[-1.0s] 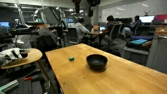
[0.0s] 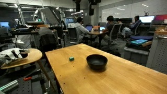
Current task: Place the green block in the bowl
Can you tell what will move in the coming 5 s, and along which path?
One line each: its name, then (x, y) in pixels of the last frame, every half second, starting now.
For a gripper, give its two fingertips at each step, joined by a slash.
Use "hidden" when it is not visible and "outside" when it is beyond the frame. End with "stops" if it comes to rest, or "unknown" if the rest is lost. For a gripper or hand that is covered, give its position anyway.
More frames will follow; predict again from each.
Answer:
green block: (71, 59) (71, 59) (71, 59) (71, 59) (71, 59) (71, 59) (71, 59) (71, 59) (72, 59) (72, 59) (75, 56)
gripper: (91, 15)/(79, 12) (95, 20)/(82, 18) (95, 29)/(84, 28) (90, 36)/(82, 36) (84, 44)/(76, 43) (79, 49)/(72, 47) (75, 53)/(69, 51) (74, 57)/(68, 54) (73, 60)/(68, 57) (73, 60)/(71, 58) (75, 58)/(72, 57)

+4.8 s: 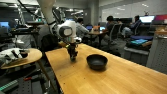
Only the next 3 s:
green block: (73, 59) (78, 52) (85, 49) (92, 53) (95, 59) (96, 63) (96, 63)
gripper: (74, 59)/(71, 58) (78, 54)/(76, 52) (86, 48)/(83, 47) (94, 53)/(91, 52) (96, 60)/(93, 59) (99, 64)/(94, 61) (106, 59)/(98, 56)

